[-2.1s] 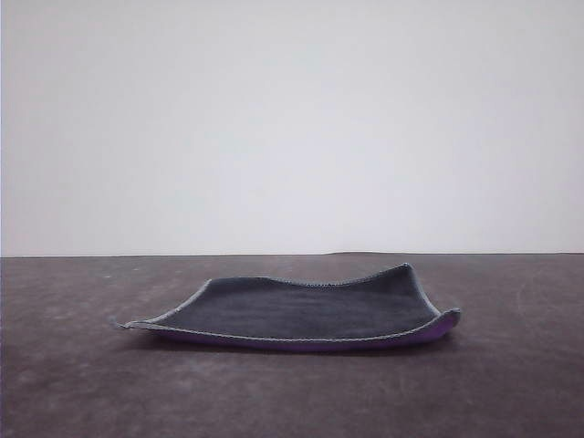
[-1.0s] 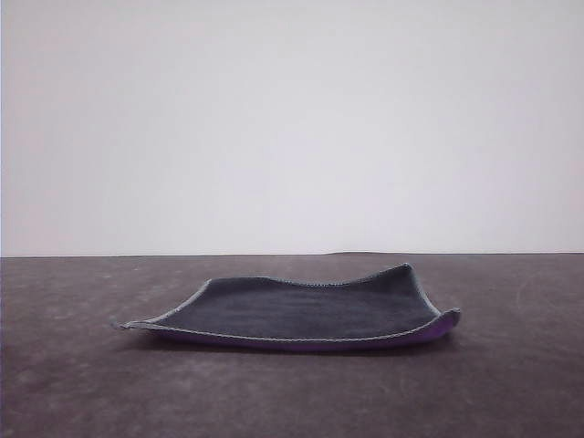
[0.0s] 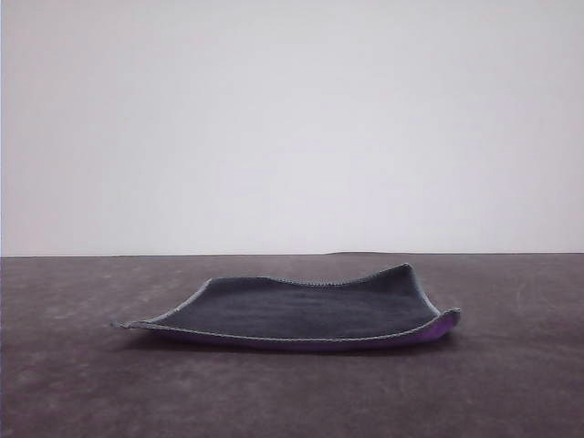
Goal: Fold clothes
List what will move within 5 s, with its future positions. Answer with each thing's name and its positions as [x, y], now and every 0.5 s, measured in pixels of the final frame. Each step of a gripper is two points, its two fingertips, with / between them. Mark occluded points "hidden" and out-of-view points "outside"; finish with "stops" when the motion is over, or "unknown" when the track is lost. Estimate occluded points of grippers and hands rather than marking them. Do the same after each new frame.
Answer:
robot's left gripper: outside [75, 100]/[77, 98] [99, 206]/[101, 204] [102, 210]/[128, 188] [164, 244]/[186, 226] [199, 273]/[219, 256] [219, 278]/[237, 263] [230, 266]/[230, 266] [229, 265]/[229, 265] [194, 281]/[194, 281] [175, 282]/[175, 282]
robot's right gripper: outside [546, 102]/[546, 102] [520, 188]/[520, 188] [482, 168]/[520, 195] [416, 215]/[448, 240] [388, 263]/[419, 286] [378, 264]/[400, 280] [395, 274]/[395, 274] [392, 273]/[392, 273] [408, 273]/[408, 273] [423, 281]/[423, 281]

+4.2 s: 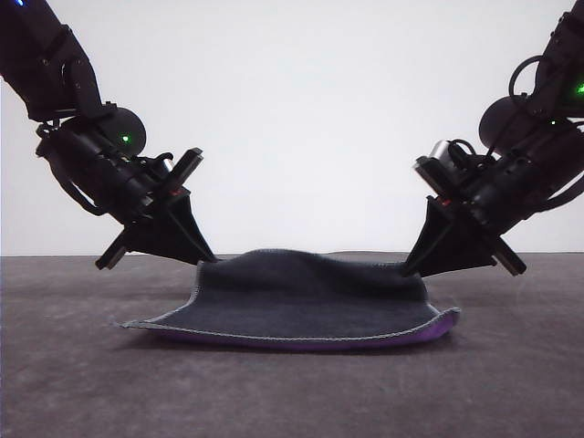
purple and grey cloth: [301, 303] [300, 305] [299, 308] [297, 310] [295, 315] [293, 319] [292, 321] stops
robot's left gripper: [215, 265]/[215, 265] [186, 282]/[186, 282] [170, 285]/[175, 279] [156, 293]/[183, 259] [160, 285]/[190, 244] [162, 216]/[192, 169] [140, 118]/[163, 76] [33, 61]/[70, 38] outside/[6, 152] outside/[9, 171] outside/[10, 171]
robot's right gripper: [400, 275]/[400, 275] [416, 279]/[416, 279] [422, 278]/[422, 279] [417, 266]/[429, 283] [410, 255]/[432, 287] [400, 193]/[423, 230] [426, 103]/[452, 138] [534, 14]/[568, 45] [497, 174]/[536, 214] [452, 271]/[492, 310] [409, 299]/[430, 324]

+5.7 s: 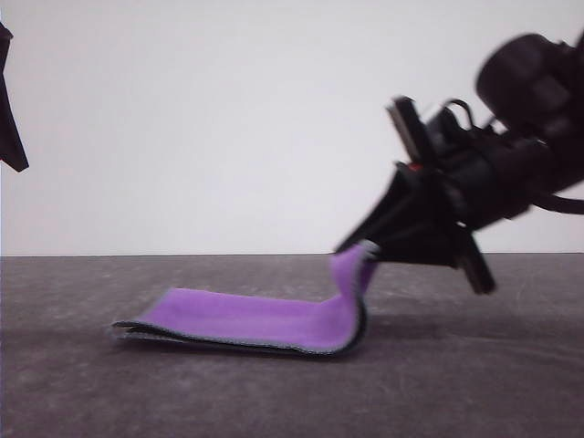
purple and grey cloth: [258, 315] [227, 307] [217, 308] [218, 311] stops
robot's left gripper: outside/[14, 169] outside/[16, 168] outside/[16, 167] outside/[17, 167] outside/[24, 162] outside/[27, 160] [5, 172]/[6, 171] [5, 171]/[6, 170] outside/[0, 127] outside outside
robot's right gripper: [339, 256]/[339, 256] [226, 240]/[226, 240] [178, 244]/[186, 256] [164, 224]/[191, 269] [298, 198]/[332, 233] [468, 196]/[512, 209] [509, 195]/[509, 195] [503, 189]/[503, 189] stops

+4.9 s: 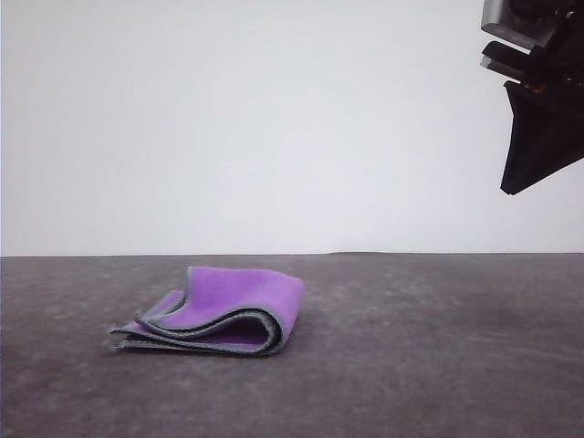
robot's right gripper: [503, 189]/[503, 189] [503, 189]/[503, 189] [503, 189]/[503, 189] [503, 176]/[504, 176] outside outside outside stops

